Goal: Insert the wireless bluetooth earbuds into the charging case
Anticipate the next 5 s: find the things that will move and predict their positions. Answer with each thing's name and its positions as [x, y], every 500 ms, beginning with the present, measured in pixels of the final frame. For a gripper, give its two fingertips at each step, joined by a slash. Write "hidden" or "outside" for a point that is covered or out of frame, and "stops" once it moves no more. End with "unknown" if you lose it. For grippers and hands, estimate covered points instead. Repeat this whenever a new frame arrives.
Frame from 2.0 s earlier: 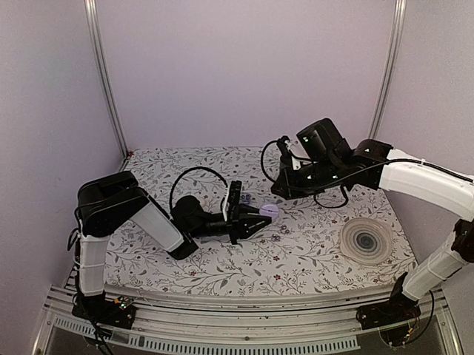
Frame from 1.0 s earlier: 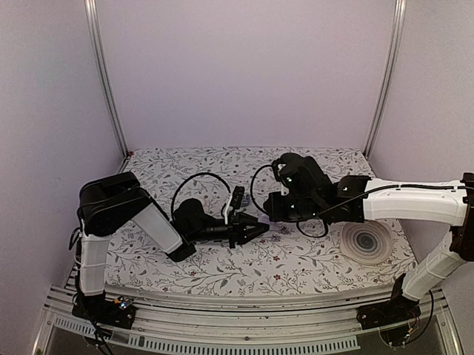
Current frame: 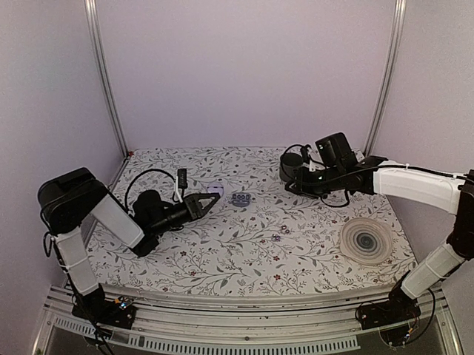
round lilac closed case: [215, 189] [215, 196] [212, 214] [211, 221] stops
robot's left gripper: [216, 197]/[218, 196] [219, 200]/[221, 198] [215, 226]/[216, 222] [212, 226]/[220, 207] [204, 232]/[217, 214] [201, 218]/[220, 206] [215, 188]/[238, 185] [224, 205]/[236, 204] [226, 179]/[243, 180] [235, 190]/[250, 192] [247, 215]/[264, 214]
robot's right gripper: [286, 187]/[292, 189] [289, 196]/[295, 197] [288, 197]/[294, 198] [288, 197]/[294, 199] [287, 196]/[294, 197] [285, 196]/[297, 199] [286, 193]/[301, 196] [288, 193]/[302, 196] [287, 193]/[302, 196] [287, 196]/[302, 199] [288, 204]/[302, 207]

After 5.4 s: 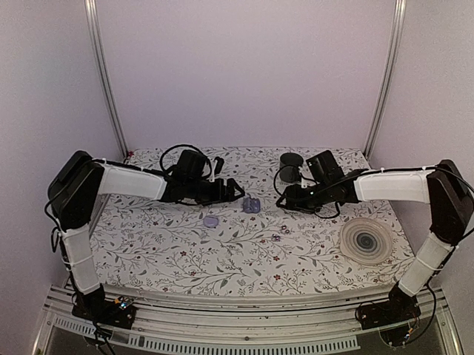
purple open-lid charging case: [251, 205] [251, 205] [250, 205] [251, 203] [253, 199] [256, 193] [260, 192] [262, 202] [260, 207] [244, 199] [230, 193]
robot's left gripper: [225, 198]/[244, 194] [207, 186]/[229, 182] [211, 191]/[231, 185] [218, 198]/[236, 193] [226, 208]/[240, 204] [237, 205]/[240, 206] [256, 200]/[254, 204] [259, 206]/[258, 209] [258, 213]/[257, 216] [243, 210]/[244, 216] [225, 198]/[229, 205]
robot's right gripper: [277, 204]/[290, 207] [256, 202]/[267, 203] [254, 208]/[263, 209] [257, 211]/[259, 211] [258, 209]/[260, 209] [265, 192]/[267, 191] [266, 199]/[267, 197] [271, 202]/[272, 200] [270, 206]/[279, 197] [285, 209]/[298, 204] [283, 237]/[292, 235]

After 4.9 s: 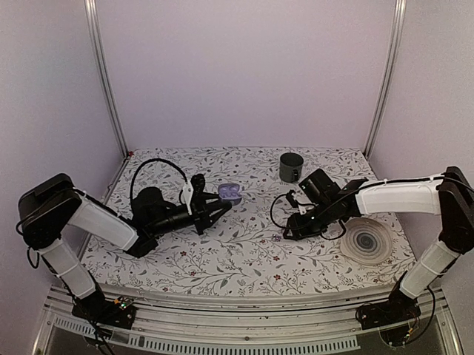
purple open-lid charging case: [230, 193] [226, 191] [222, 188] [222, 187] [222, 187] [223, 186] [223, 185] stops
robot's left gripper: [227, 198]/[231, 205] [220, 194]/[225, 201] [220, 193]/[224, 200] [220, 193]/[224, 200] [219, 193]/[224, 200] [224, 195]/[229, 201] [240, 204]/[245, 212] [249, 202]/[254, 209] [256, 195]/[261, 203] [259, 190]/[265, 197] [261, 190]/[266, 198]
robot's right gripper: [285, 236]/[295, 234] [281, 227]/[290, 225] [280, 223]/[287, 222] [280, 228]/[288, 227] [280, 228]/[284, 228] [284, 214]/[287, 215] [276, 182]/[278, 183] [275, 182]/[277, 185] [275, 175]/[276, 178] [275, 171]/[276, 174] [272, 169]/[273, 172]

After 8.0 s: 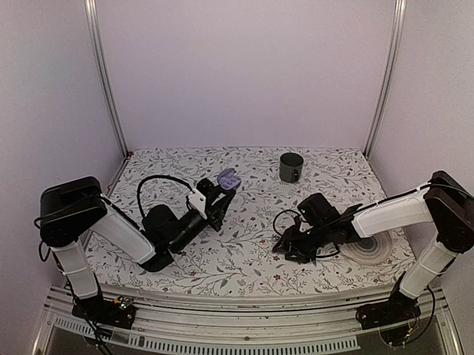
small purple earbud: hidden [289, 250] [289, 250] [289, 255] [290, 256] [290, 256] [287, 255] [283, 255] [279, 255] [279, 255] hidden
robot's right gripper: [274, 249]/[286, 257] [285, 233]/[296, 238] [277, 242]/[291, 244] [278, 255]/[293, 257] [290, 257]/[299, 257] [291, 256]/[298, 256] [290, 259]/[297, 260] [285, 256]/[293, 258] [280, 255]/[287, 257] [273, 250]/[281, 249] [280, 257]/[285, 255]

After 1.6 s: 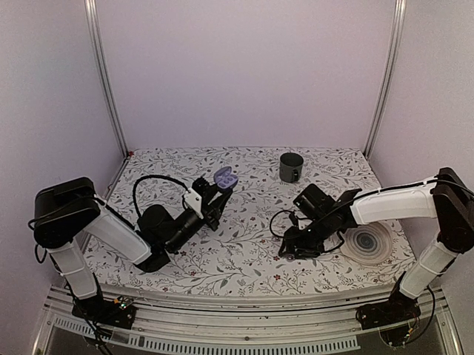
purple open-lid charging case: [225, 177] [225, 177] [225, 177] [225, 177] [225, 177] [225, 177] [224, 180] [224, 180] [228, 185] [234, 192] [241, 199]
small purple earbud: [290, 256] [290, 256] [290, 256] [286, 255] [282, 255] [279, 255] [279, 255] hidden hidden hidden hidden
robot's left gripper: [223, 184]/[231, 190] [224, 184]/[231, 190] [223, 183]/[231, 189] [223, 183]/[231, 189] [223, 183]/[231, 189] [223, 184]/[230, 190] [222, 186]/[229, 192] [222, 186]/[229, 192] [222, 186]/[229, 192] [222, 185]/[229, 191] [226, 195]/[233, 202]
robot's right gripper: [280, 254]/[295, 256] [290, 257]/[299, 256] [292, 257]/[299, 257] [289, 258]/[296, 259] [284, 256]/[292, 258] [278, 253]/[286, 254] [275, 251]/[282, 249] [280, 258]/[286, 256] [278, 255]/[285, 254] [277, 255]/[280, 255] [283, 242]/[286, 242]

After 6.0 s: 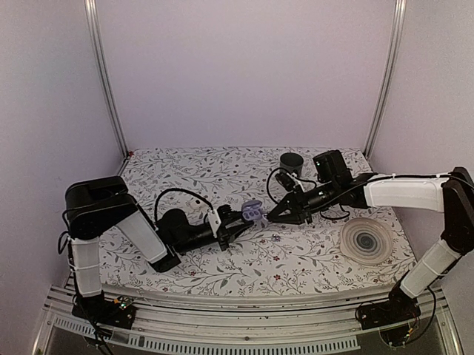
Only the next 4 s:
purple open-lid charging case: [253, 212] [254, 216] [256, 220] [258, 224] [259, 228] [260, 229] [261, 228] [262, 224] [262, 220]
small purple earbud: [265, 217] [263, 221] [261, 224] [260, 228] [258, 232] [257, 233] [257, 233] [258, 228] [258, 225]
robot's left gripper: [249, 214]/[253, 223] [255, 215]/[258, 224] [258, 220]/[261, 229] [259, 229]/[260, 238] [259, 235]/[261, 243] [260, 234]/[262, 242] [260, 231]/[262, 239] [260, 225]/[262, 232] [260, 223]/[263, 229]
robot's right gripper: [269, 217]/[270, 219] [263, 216]/[264, 218] [261, 222]/[262, 225] [262, 231]/[263, 234] [261, 232]/[263, 236] [261, 233]/[263, 236] [261, 224]/[265, 228] [261, 210]/[266, 211] [260, 219]/[265, 218]

